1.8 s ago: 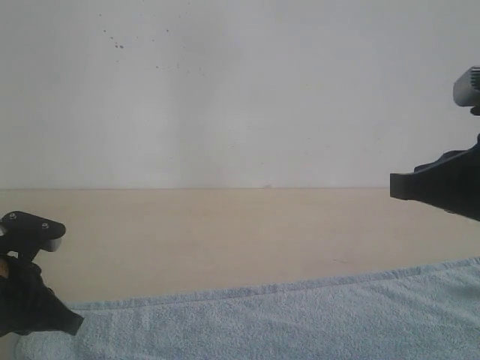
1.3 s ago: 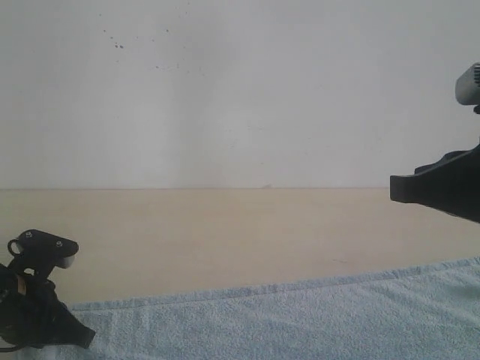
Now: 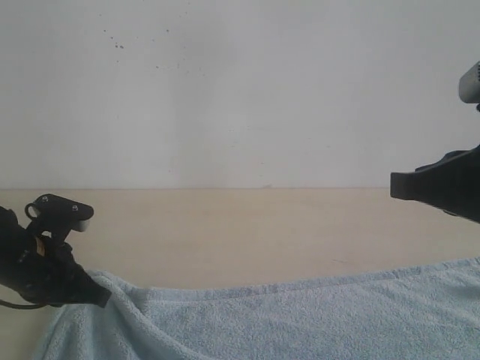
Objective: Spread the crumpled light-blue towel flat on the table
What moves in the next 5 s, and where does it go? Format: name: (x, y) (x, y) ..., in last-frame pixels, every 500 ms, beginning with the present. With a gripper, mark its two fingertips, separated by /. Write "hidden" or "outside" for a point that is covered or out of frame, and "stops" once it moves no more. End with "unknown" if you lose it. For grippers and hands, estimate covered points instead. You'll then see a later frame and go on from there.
light-blue towel: (275, 319) (273, 319) (271, 319) (268, 319) (265, 319) (264, 319) (264, 319) (264, 318) (264, 318) (267, 316) (271, 314)
robot's left gripper: (79, 293)/(82, 294) (85, 296)/(87, 297) (83, 310)/(86, 311) (49, 322)/(52, 322) (54, 256)/(56, 256) (67, 248)/(70, 249) (67, 248)/(70, 249) (68, 249)/(71, 249) (69, 250)/(72, 251) (70, 250)/(73, 251) (76, 241)/(78, 242)
robot's right gripper: (421, 175)/(421, 175) (421, 175)/(421, 175) (421, 175)/(421, 175) (420, 175)/(421, 175) (443, 236)/(444, 236) (467, 277)/(467, 277) (463, 282)/(463, 282) (457, 273)/(458, 273) (473, 274)/(473, 274) (469, 283)/(469, 283) (447, 237)/(447, 237)

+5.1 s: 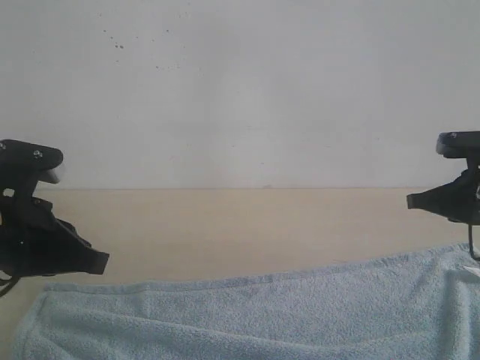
light-blue towel: (271, 313) (271, 313) (271, 313) (274, 312) (269, 309) (265, 308) stops
robot's left gripper: (82, 251)/(85, 252) (113, 299)/(115, 300) (123, 305)/(126, 306) (140, 290)/(143, 291) (108, 289)/(111, 289) (109, 256)/(112, 257) (103, 298)/(106, 299) (92, 306)/(95, 306) (92, 306)/(95, 307) (92, 296)/(95, 297) (12, 264)/(15, 265)
robot's right gripper: (444, 208)/(444, 208) (463, 175)/(463, 175) (442, 138)/(442, 138) (441, 137)/(442, 137) (445, 144)/(445, 144) (460, 206)/(461, 205) (452, 270)/(452, 270) (424, 266)/(424, 266) (422, 257)/(422, 257) (410, 207)/(410, 207) (456, 162)/(456, 162)

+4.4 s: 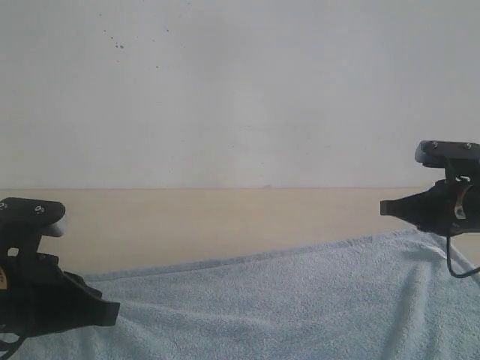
robot's left gripper: (93, 301)/(96, 302) (38, 262)/(41, 263) outside outside stops
robot's right gripper: (410, 218)/(410, 218) (443, 165)/(443, 165) outside outside outside outside outside outside outside outside outside

